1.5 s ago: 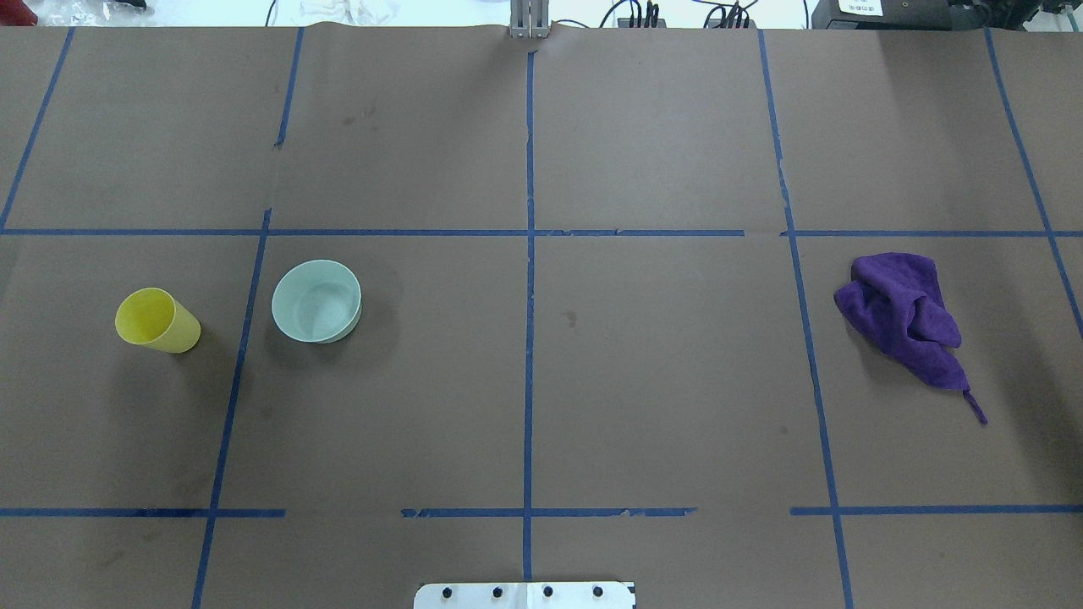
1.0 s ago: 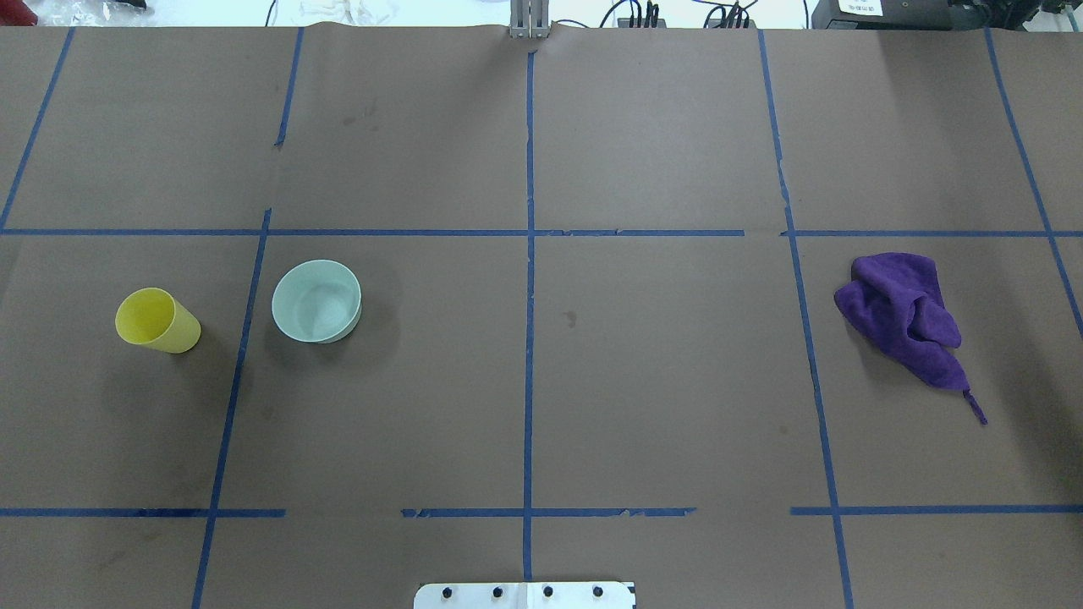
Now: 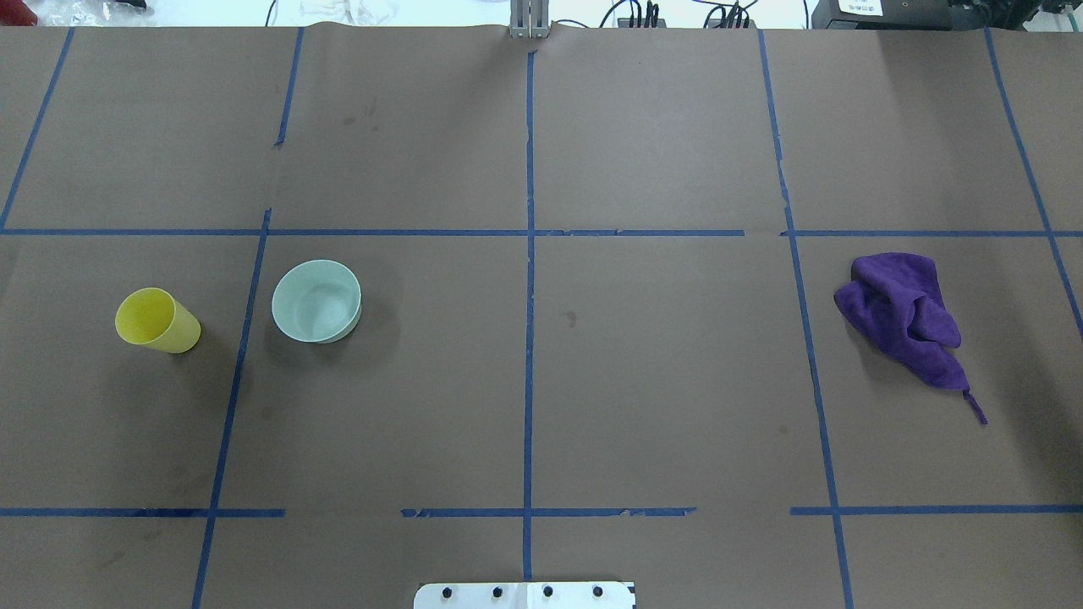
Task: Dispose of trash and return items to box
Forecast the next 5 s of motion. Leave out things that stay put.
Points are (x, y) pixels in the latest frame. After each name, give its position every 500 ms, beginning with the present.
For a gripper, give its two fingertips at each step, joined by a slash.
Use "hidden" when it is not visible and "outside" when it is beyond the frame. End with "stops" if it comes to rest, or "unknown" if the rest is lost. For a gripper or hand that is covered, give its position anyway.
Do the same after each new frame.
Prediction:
yellow cup: (157, 320) (157, 320) (157, 320) (157, 320) (157, 320) (151, 313) (124, 280) hidden hidden hidden hidden
robot's left gripper: outside outside (30, 253)/(89, 259) (84, 302)/(142, 303) (102, 324)/(159, 327) (128, 329)/(149, 330) (124, 300)/(126, 300) outside outside outside outside
robot's right gripper: outside outside outside outside outside outside outside (1012, 241)/(1068, 238) (974, 260)/(1029, 260) (969, 264)/(1025, 263) (966, 265)/(1022, 264)

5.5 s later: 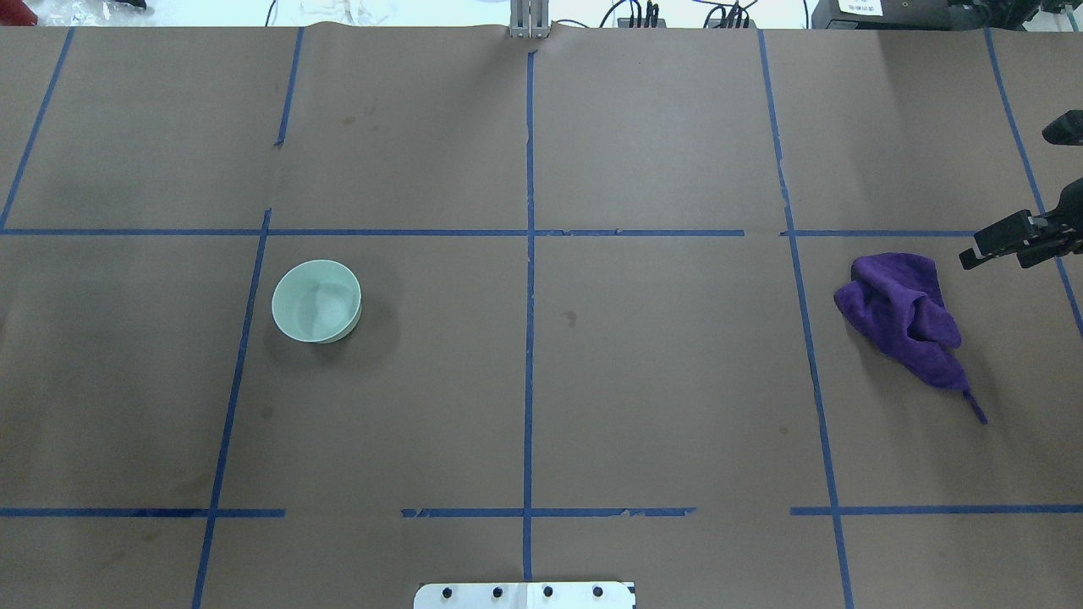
pale green bowl: (316, 301) (316, 301) (316, 301) (316, 301) (316, 301) (316, 301) (322, 308) (254, 248) (170, 173) (51, 107) hidden
purple cloth: (904, 318) (904, 318) (904, 318) (915, 301) (939, 265) (1042, 194) hidden hidden hidden hidden hidden
robot's left gripper: outside outside outside (96, 239)/(159, 242) (198, 301)/(258, 299) (259, 311)/(312, 308) (291, 319)/(308, 318) (287, 291)/(289, 291) (201, 191)/(203, 192) (9, 96)/(12, 97) outside
robot's right gripper: (965, 265)/(1020, 264) (941, 282)/(998, 284) (875, 309)/(934, 316) (878, 316)/(909, 320) (943, 260)/(945, 261) outside outside outside outside outside outside

